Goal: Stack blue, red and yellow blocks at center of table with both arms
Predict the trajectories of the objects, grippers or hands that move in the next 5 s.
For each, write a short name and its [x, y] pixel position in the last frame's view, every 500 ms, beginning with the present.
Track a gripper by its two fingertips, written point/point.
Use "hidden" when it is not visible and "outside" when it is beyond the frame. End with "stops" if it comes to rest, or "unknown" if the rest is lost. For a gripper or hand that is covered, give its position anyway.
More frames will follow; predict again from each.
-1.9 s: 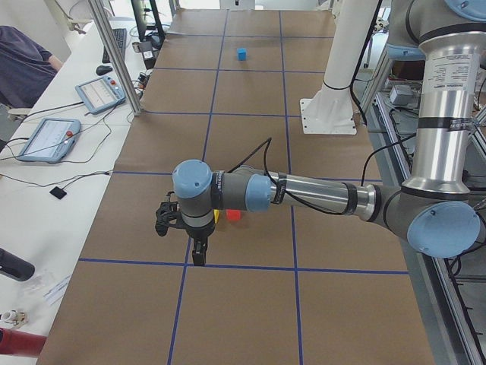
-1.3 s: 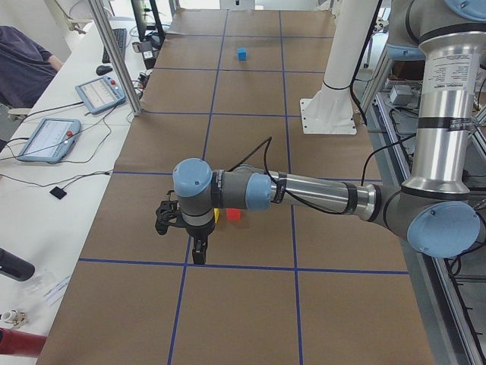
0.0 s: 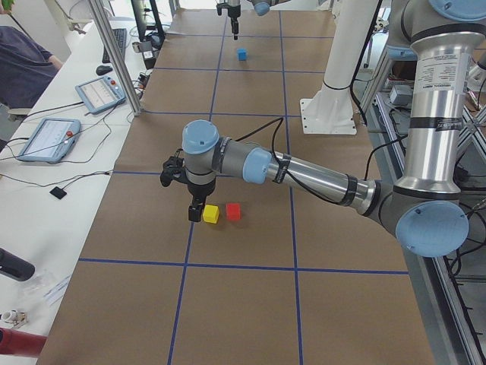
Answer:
blue block: [241, 54] [241, 54] [241, 54] [241, 54] [241, 54] [241, 54] [237, 52] [232, 49] [226, 50] [219, 65] [222, 80]
robot's left gripper: [197, 220]/[206, 196] [197, 220]/[206, 196] [197, 221]/[206, 197] [198, 223]/[206, 199] [198, 225]/[207, 201] [199, 226]/[208, 202] [199, 226]/[208, 202] [199, 224]/[207, 201] [192, 216]/[202, 193] [190, 213]/[200, 191] [190, 213]/[199, 190]
robot's right gripper: [236, 42]/[234, 35] [241, 49]/[239, 42] [244, 51]/[241, 44] [246, 55]/[242, 48] [247, 56]/[243, 50] [247, 58]/[243, 51] [245, 60]/[241, 53] [241, 58]/[239, 54] [227, 53]/[225, 50] [220, 73]/[220, 68] [226, 104]/[226, 98]

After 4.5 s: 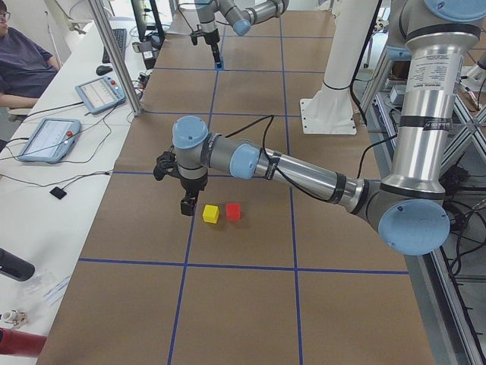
blue block: [219, 64] [222, 78] [225, 93] [229, 107] stops
robot's left gripper: [191, 214]/[201, 191] [190, 213]/[199, 190] [190, 213]/[199, 190] [190, 213]/[199, 190] [190, 214]/[199, 191] [190, 207]/[197, 185] [211, 190]/[213, 169] [230, 200]/[230, 180] [232, 217]/[231, 197] [233, 218]/[234, 199] [234, 220]/[234, 202]
robot's right gripper: [221, 70]/[220, 65] [225, 102]/[225, 96] [228, 111]/[228, 105] [229, 113]/[229, 107] [230, 116]/[231, 109] [223, 108]/[224, 98] [211, 78]/[214, 70] [212, 62]/[214, 55] stops

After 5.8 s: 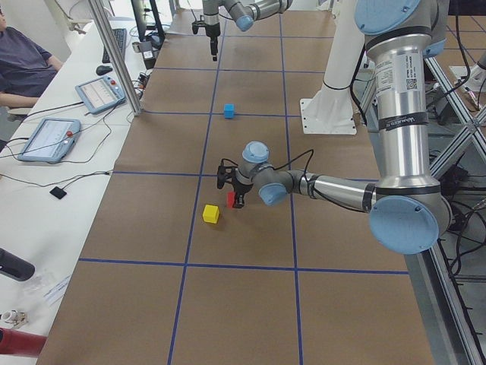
red block: [234, 199] [236, 160] [235, 120] [233, 110] [232, 104] [231, 100] [229, 100] [228, 101] stops
robot's left gripper: [234, 206]/[235, 196] [236, 164]/[236, 154] [235, 123]/[235, 115] [237, 109]/[236, 102] [233, 105]/[233, 99] [232, 105]/[232, 99] [230, 107]/[231, 100] [229, 108]/[229, 101] [228, 108]/[229, 102] [228, 109]/[229, 100] [225, 106]/[226, 94]
robot's right gripper: [216, 63]/[217, 55] [216, 62]/[217, 55] [216, 62]/[217, 54] [214, 55]/[214, 48] [213, 38]/[213, 31] [214, 33]/[214, 26] stops

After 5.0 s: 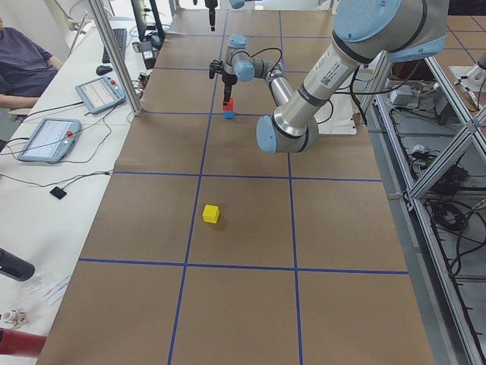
yellow block: [211, 214] [211, 214] [211, 214] [211, 214] [211, 214] [211, 214] [211, 214] [211, 214] [211, 214] [211, 210] [208, 167]
robot's left gripper: [225, 106]/[226, 95] [221, 101]/[224, 88] [209, 136]/[215, 122] [202, 179]/[210, 162] [196, 205]/[205, 188] [195, 218]/[204, 200] [196, 219]/[204, 202] [202, 219]/[209, 201] [206, 221]/[213, 203] [208, 221]/[213, 207] [209, 193]/[213, 183]

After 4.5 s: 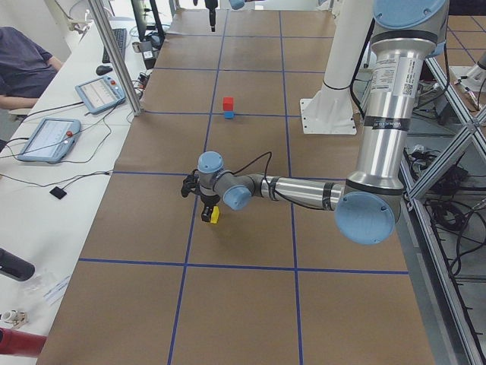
yellow block: [211, 214] [208, 171] [207, 131] [216, 113] [225, 95] [228, 91] [227, 92] stops
robot's left gripper: [207, 222]/[214, 206] [209, 198]/[213, 188] [206, 134]/[209, 126] [223, 99]/[223, 92] [227, 95]/[228, 88] [229, 96]/[229, 90] [227, 98]/[228, 91] stops

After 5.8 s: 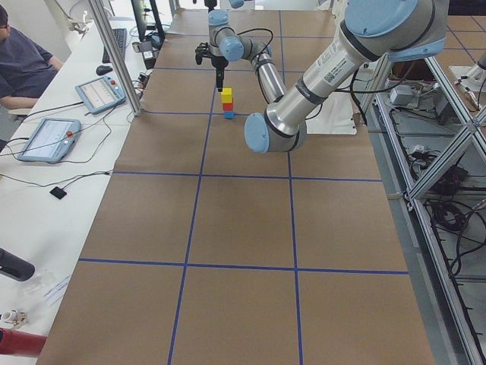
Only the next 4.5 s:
robot's left gripper: [221, 93]/[222, 81] [219, 130]/[224, 115] [190, 201]/[202, 182] [179, 254]/[195, 230] [179, 267]/[194, 242] stops
robot's right gripper: [213, 32]/[213, 26] [212, 28]/[213, 21] [220, 16]/[220, 10] [229, 11]/[230, 6] [234, 11]/[235, 5] [236, 7]/[238, 2] [237, 5]/outside [238, 6]/outside [243, 7]/[246, 2] [245, 8]/[248, 2]

